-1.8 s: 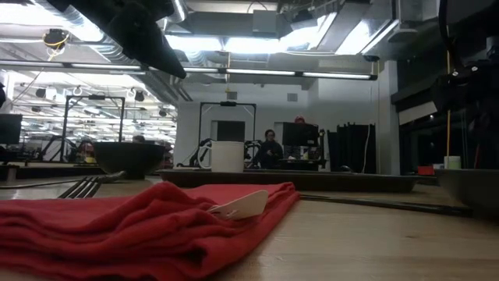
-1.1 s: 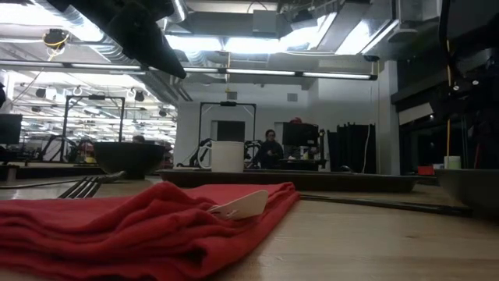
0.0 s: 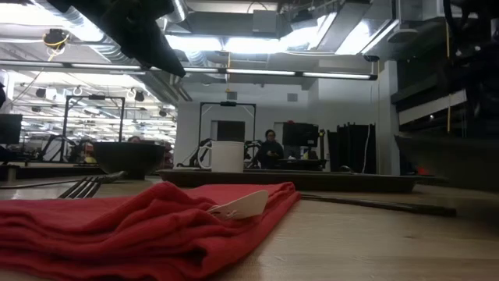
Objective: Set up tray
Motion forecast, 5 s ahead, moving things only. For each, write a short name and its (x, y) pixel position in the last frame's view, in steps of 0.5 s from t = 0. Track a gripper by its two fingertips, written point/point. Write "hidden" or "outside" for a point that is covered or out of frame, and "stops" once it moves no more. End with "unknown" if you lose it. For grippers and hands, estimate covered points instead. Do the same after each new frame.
dark plate: (496, 163) (465, 126) (453, 119) (451, 120) (431, 116) (403, 116) (379, 105) (363, 101) (355, 101) (350, 95) (345, 90)
robot's left gripper: (185, 74)/(184, 74) (203, 59)/(203, 59) (238, 35)/(238, 35) (249, 22)/(245, 24) (260, 35)/(253, 35) (283, 36)/(275, 50) (302, 41)/(290, 60) (302, 43)/(288, 61) (292, 64)/(276, 81) (285, 78)/(270, 95) (277, 88)/(273, 93)
robot's right gripper: outside outside (491, 133)/(491, 134) (491, 133)/(491, 134) (468, 132)/(468, 133) (433, 136)/(433, 136) (396, 111)/(397, 112) (384, 113)/(384, 113) (375, 113)/(375, 113) stops

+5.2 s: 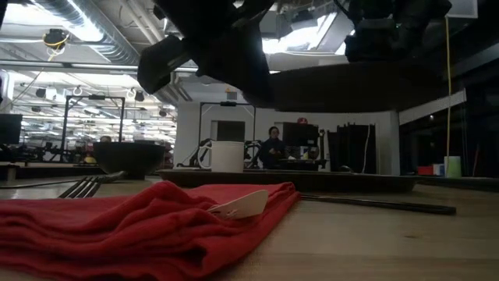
dark plate: (343, 87) (323, 87) (314, 88) (296, 76) (277, 101) (258, 126) (243, 150) (239, 161) (239, 164) (239, 169) (239, 169)
robot's left gripper: (271, 94)/(271, 94) (264, 97)/(264, 97) (257, 99)/(256, 100) (245, 84)/(244, 84) (225, 109)/(225, 109) (229, 121)/(229, 121) (229, 146)/(229, 146) (227, 160)/(227, 160) (227, 161)/(226, 162) (224, 161)/(222, 163) (224, 143)/(221, 145)
robot's right gripper: (363, 106)/(364, 108) (348, 100)/(350, 105) (331, 71)/(333, 76) (328, 61)/(329, 65) (308, 57)/(308, 60) (310, 86)/(310, 88) (304, 76)/(305, 79) (297, 52)/(297, 55) stops

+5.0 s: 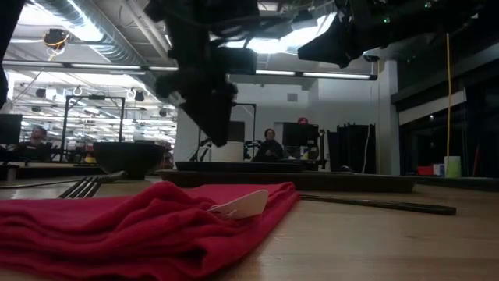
dark bowl: (129, 159) (129, 159) (129, 159) (129, 159) (129, 159) (129, 159) (129, 159) (129, 159) (129, 158) (129, 157) (148, 133)
robot's left gripper: (224, 143)/(221, 145) (192, 105)/(190, 105) (156, 94)/(157, 94) (144, 106)/(146, 106) (145, 109)/(147, 110) (144, 109)/(148, 110) (140, 120)/(147, 120) (135, 143)/(140, 146) (133, 148)/(136, 151) (135, 149)/(135, 149) (139, 140)/(139, 140)

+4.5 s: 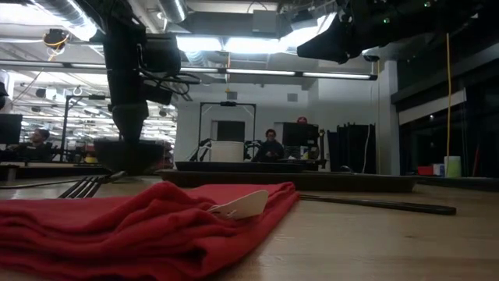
dark bowl: (129, 157) (148, 133) (167, 108) (211, 104) (242, 112) (240, 128) (239, 145) (237, 155) stops
robot's left gripper: (135, 149)/(135, 149) (139, 140)/(139, 140) (166, 94)/(166, 94) (214, 92)/(214, 92) (234, 96)/(234, 96) (234, 123)/(234, 123) (238, 139)/(238, 139) (229, 147)/(229, 147) (228, 148)/(227, 148) (237, 139)/(236, 139) (229, 109)/(228, 109)
robot's right gripper: (297, 53)/(297, 55) (297, 54)/(297, 56) (297, 53)/(297, 56) (304, 40)/(303, 43) (304, 40)/(304, 43) (306, 47)/(306, 50) (321, 51)/(320, 54) stops

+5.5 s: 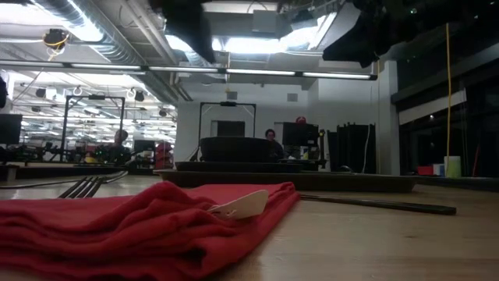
robot's left gripper: (213, 62)/(213, 62) (172, 64)/(172, 64) (158, 103)/(157, 103) (171, 68)/(171, 68) (142, 30)/(142, 30) (140, 6)/(140, 3) (145, 73)/(146, 55) (108, 104)/(120, 67) (97, 118)/(119, 81) (52, 188)/(78, 151) (2, 230)/(39, 198)
robot's right gripper: (324, 55)/(323, 59) (313, 60)/(312, 64) (299, 83)/(299, 85) (301, 81)/(300, 82) (305, 56)/(305, 56) (322, 38)/(322, 38) (330, 30)/(330, 30) (330, 27)/(329, 29) (330, 27)/(329, 28) (329, 26)/(329, 27) (329, 23)/(328, 25)

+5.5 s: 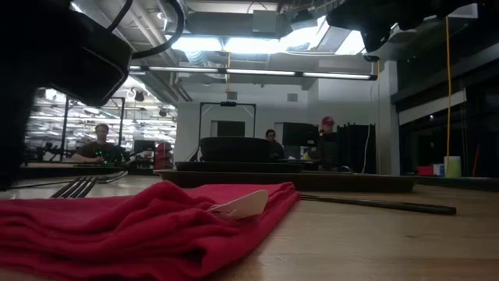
folded red napkin: (140, 230) (144, 230) (148, 230) (160, 226) (187, 217) (213, 209) (300, 142) (309, 118) (312, 115) (314, 118) (316, 119)
robot's left gripper: outside outside outside/(24, 202) (33, 238)/(48, 218) (40, 229)/(41, 227) (71, 174)/(71, 174) (209, 16)/(209, 15) (246, 26)/(246, 25) (284, 48)/(284, 48) (305, 45)/(306, 45) (308, 52)/(308, 52)
robot's right gripper: (329, 22)/(328, 24) (329, 22)/(328, 24) (328, 21)/(327, 23) (328, 21)/(327, 23) (328, 21)/(327, 23) (328, 21)/(327, 23) (328, 20)/(327, 22) outside outside (374, 2)/(372, 3) outside

